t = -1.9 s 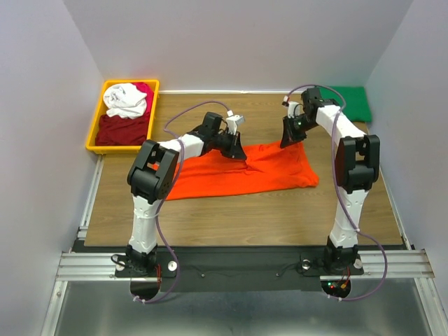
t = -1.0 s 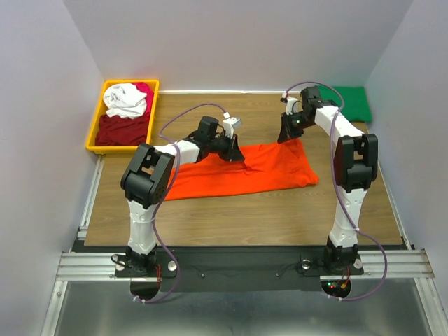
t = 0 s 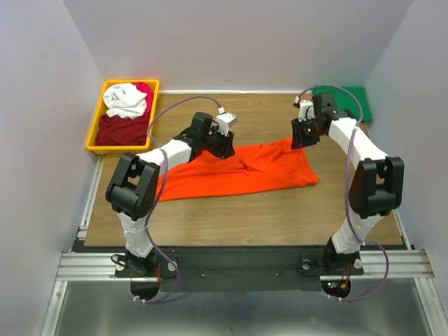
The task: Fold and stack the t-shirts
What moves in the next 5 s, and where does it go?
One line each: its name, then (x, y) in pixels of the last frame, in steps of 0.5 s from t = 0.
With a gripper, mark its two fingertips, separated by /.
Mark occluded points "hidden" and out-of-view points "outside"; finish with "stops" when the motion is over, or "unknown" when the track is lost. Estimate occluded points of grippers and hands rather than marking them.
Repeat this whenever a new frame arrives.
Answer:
orange t-shirt: (238, 171) (233, 169) (236, 168) (239, 168) (242, 169) (251, 170) (255, 171) stops
robot's left gripper: (229, 150)/(234, 153) (189, 162)/(193, 165) (197, 187)/(198, 190) (204, 185)/(206, 190) (227, 206)/(227, 210) (264, 211)/(263, 217) (236, 167)/(238, 180) (226, 210)/(222, 229) (235, 235)/(229, 248) (235, 232)/(230, 244) (234, 233)/(230, 243)
robot's right gripper: (292, 149)/(296, 148) (297, 175)/(300, 174) (283, 119)/(286, 118) (279, 116)/(283, 114) (268, 129)/(271, 128) (264, 119)/(267, 118) (265, 115)/(281, 107) (286, 203)/(290, 184) (290, 234)/(285, 219) (288, 242)/(281, 231) (280, 243)/(276, 237)

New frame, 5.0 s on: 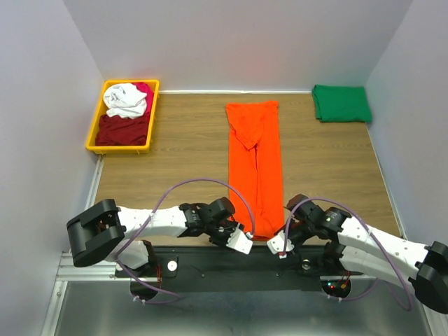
orange t-shirt: (255, 171) (255, 170) (255, 160) (254, 153) (254, 146) (252, 145) (251, 144) (251, 144) (251, 141) (251, 140) (249, 167)
robot's left gripper: (234, 233)/(230, 243) (233, 237)/(233, 237) (234, 210)/(234, 210) (236, 180)/(236, 180) (234, 149)/(234, 149) (227, 135)/(228, 144) (226, 168)/(225, 179) (226, 178)/(224, 188) (226, 180)/(226, 180) (228, 163)/(228, 163) (228, 204)/(228, 204)
robot's right gripper: (280, 243)/(276, 237) (277, 233)/(277, 233) (275, 209)/(275, 209) (277, 174)/(277, 174) (275, 151)/(275, 151) (276, 149)/(279, 133) (267, 177)/(267, 168) (269, 189)/(268, 181) (270, 187)/(270, 187) (272, 161)/(272, 161) (286, 189)/(286, 189)

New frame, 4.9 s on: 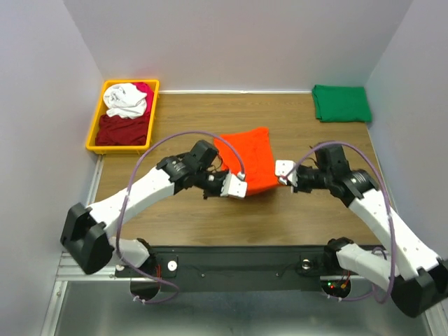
orange t-shirt: (248, 161) (254, 192) (252, 189) (249, 182) (249, 181) (248, 180) (246, 173) (245, 168) (244, 168) (244, 168) (248, 166)
robot's left gripper: (229, 195)/(229, 195) (227, 208)/(227, 208) (227, 172)/(227, 172) (225, 161)/(225, 163) (219, 147)/(220, 154) (237, 162)/(240, 164) (230, 150)/(233, 150) (235, 156)/(238, 157) (231, 173)/(234, 172) (245, 172)/(247, 174) (233, 185)/(236, 184)
robot's right gripper: (283, 181)/(283, 181) (283, 189)/(283, 189) (280, 172)/(280, 172) (273, 166)/(274, 162) (271, 148)/(274, 143) (260, 160)/(261, 160) (263, 144)/(264, 144) (250, 152)/(253, 152) (258, 163)/(261, 164) (248, 177)/(250, 177) (255, 189)/(257, 190)

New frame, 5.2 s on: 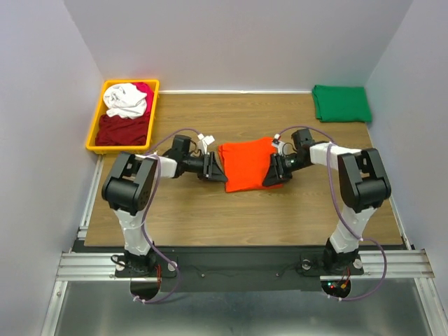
orange t-shirt: (251, 165) (251, 165) (251, 165) (251, 164) (251, 164) (252, 165) (250, 165) (256, 159) (286, 135) (312, 109) (320, 94)
robot's left gripper: (225, 179)/(228, 179) (255, 165)/(260, 176) (266, 182)/(268, 194) (267, 184)/(267, 184) (268, 181)/(268, 181) (270, 182)/(270, 182) (269, 181)/(269, 181) (260, 170)/(263, 177) (221, 151)/(234, 168) (212, 157)/(226, 173) (210, 158)/(224, 174)
robot's right gripper: (262, 185)/(265, 186) (289, 165)/(297, 168) (291, 171)/(299, 178) (281, 173)/(289, 183) (269, 172)/(277, 182) (268, 160)/(273, 169) (266, 150)/(270, 156) (267, 149)/(267, 149) (298, 116)/(298, 116) (319, 89)/(319, 89) (325, 73)/(325, 73)

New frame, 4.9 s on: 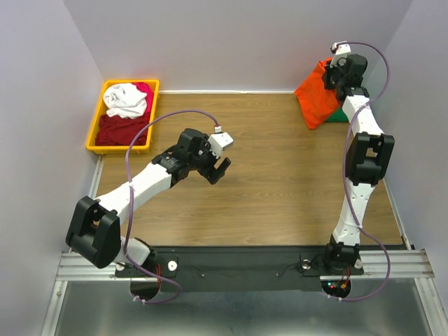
orange t-shirt: (319, 94) (323, 92) (332, 94) (337, 102) (340, 104) stops
robot's left gripper: (210, 158)/(224, 174) (210, 158)/(224, 174) (210, 158)/(223, 174) (207, 163)/(221, 179) (200, 157)/(214, 171) (195, 135)/(212, 147) (196, 140)/(212, 149) (191, 141)/(207, 148) (190, 141)/(206, 148) (180, 127)/(198, 136) (173, 145)/(192, 154)
robot's right gripper: (324, 76)/(324, 76) (329, 71)/(329, 71) (341, 74)/(341, 74) (349, 91)/(350, 91) (348, 85)/(370, 82) (358, 52)/(377, 52) (345, 92)/(345, 92) (358, 89)/(358, 89) (357, 92)/(363, 93) (360, 45)/(382, 47) (327, 123)/(348, 120)

